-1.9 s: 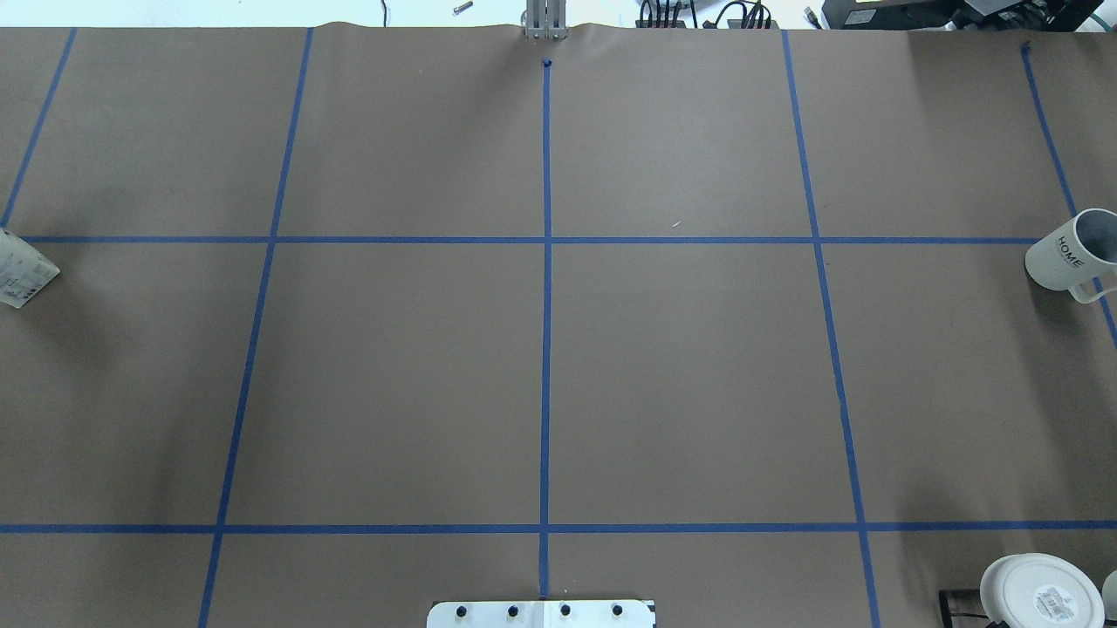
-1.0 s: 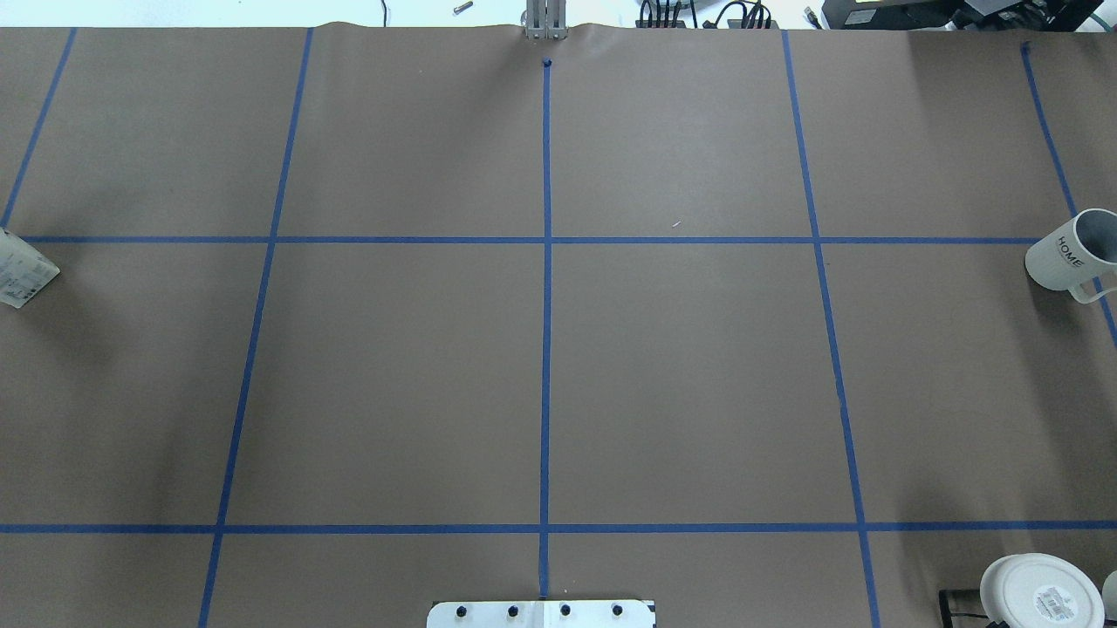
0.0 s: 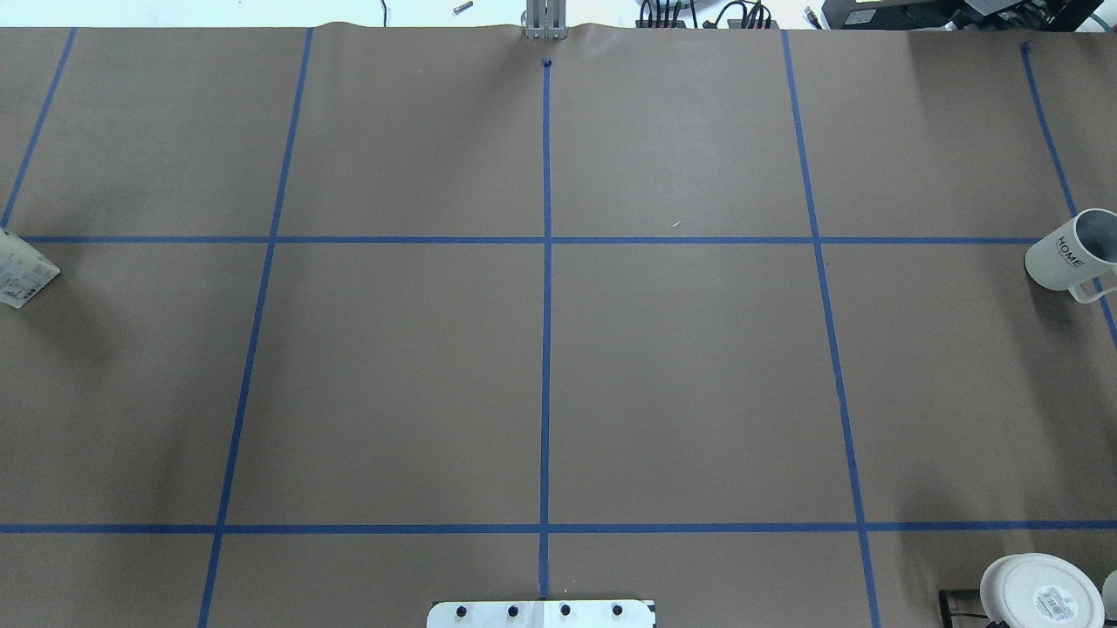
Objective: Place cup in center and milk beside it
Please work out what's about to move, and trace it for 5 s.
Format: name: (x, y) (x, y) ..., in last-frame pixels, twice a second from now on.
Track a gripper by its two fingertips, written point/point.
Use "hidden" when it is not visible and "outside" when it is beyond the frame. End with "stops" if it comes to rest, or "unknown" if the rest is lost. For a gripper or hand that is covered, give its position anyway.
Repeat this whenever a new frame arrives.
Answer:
white mug: (1073, 255) (1073, 255) (1073, 255) (1073, 255) (1073, 255) (1073, 255) (1073, 255) (1066, 253) (1023, 199) (945, 111) (740, 140)
robot's right gripper: outside outside outside outside outside outside (1100, 253)/outside (1092, 256)/outside (1082, 210)/(1084, 210) (980, 102)/(983, 102) (765, 124)/(768, 124)

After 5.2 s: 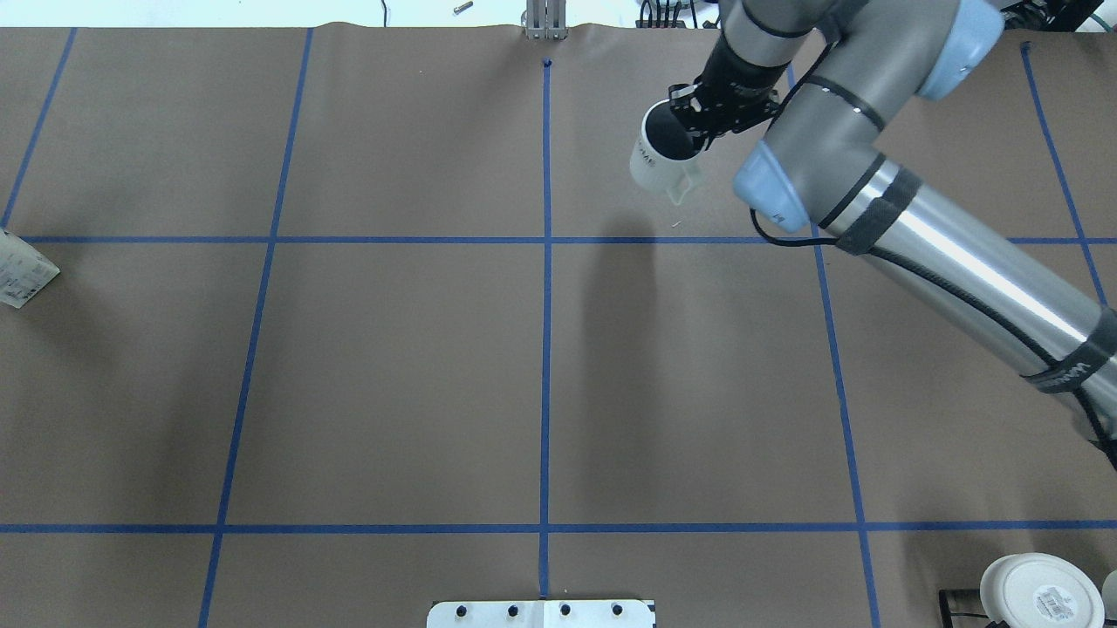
white mug: (667, 150) (596, 186) (562, 213) stops
robot's right gripper: (701, 146)/(704, 146) (608, 185)/(611, 185) (586, 210)/(590, 210) (572, 213)/(608, 212) (584, 146)/(651, 154) (714, 112)/(781, 124) (805, 112)/(873, 118) (815, 114)/(884, 119) stops

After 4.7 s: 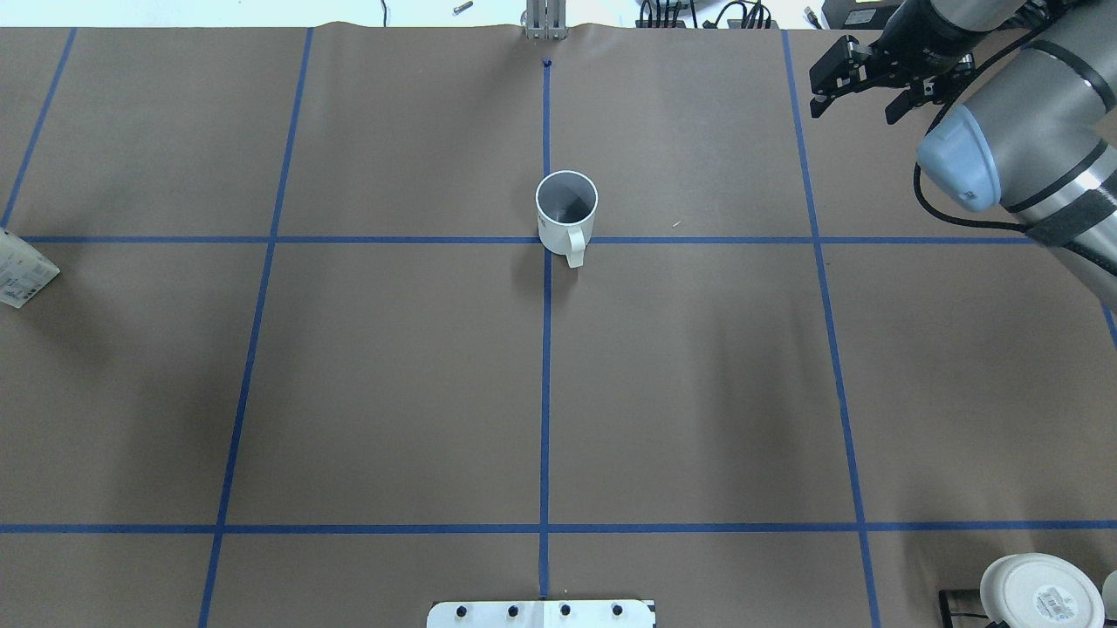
blue and white milk carton: (21, 269) (19, 266) (30, 229) (90, 167) (255, 178) (380, 189) (460, 195) (484, 204) (489, 204) stops
robot's left gripper: outside outside outside (6, 121)/(40, 135) (214, 138)/(251, 144) (354, 160)/(390, 160) (428, 165)/(464, 163) (451, 177)/(486, 175) (456, 181)/(493, 179) (449, 176)/(510, 170) (454, 162)/(524, 145)
robot's right gripper: (815, 114)/(884, 120) (819, 120)/(890, 125) (820, 121)/(891, 127) (828, 129)/(900, 134) (843, 145)/(914, 150) (851, 153)/(923, 158) (854, 156)/(925, 161) (857, 159)/(929, 164) (858, 160)/(930, 166) (874, 170)/(947, 174) (891, 180)/(964, 184)

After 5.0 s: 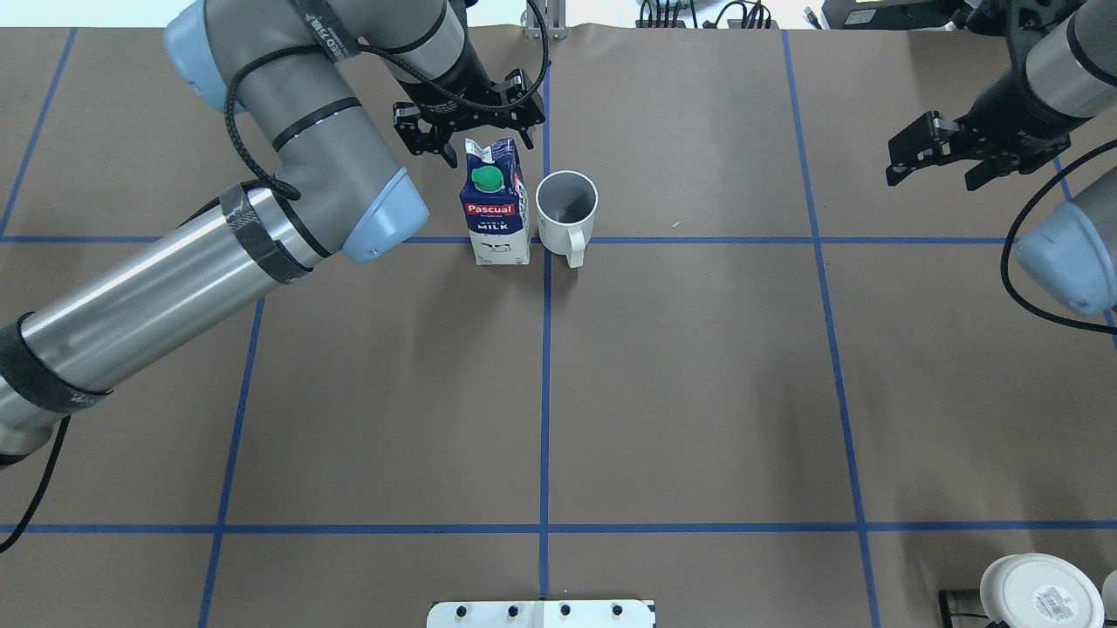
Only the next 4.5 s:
robot's left gripper: (455, 161)/(524, 144) (397, 155)/(467, 130) (209, 137)/(280, 123) outside/(15, 213) outside outside outside outside stops
robot's right gripper: (892, 181)/(966, 184) (914, 189)/(989, 191) (997, 176)/(1072, 165) outside outside outside outside outside outside outside

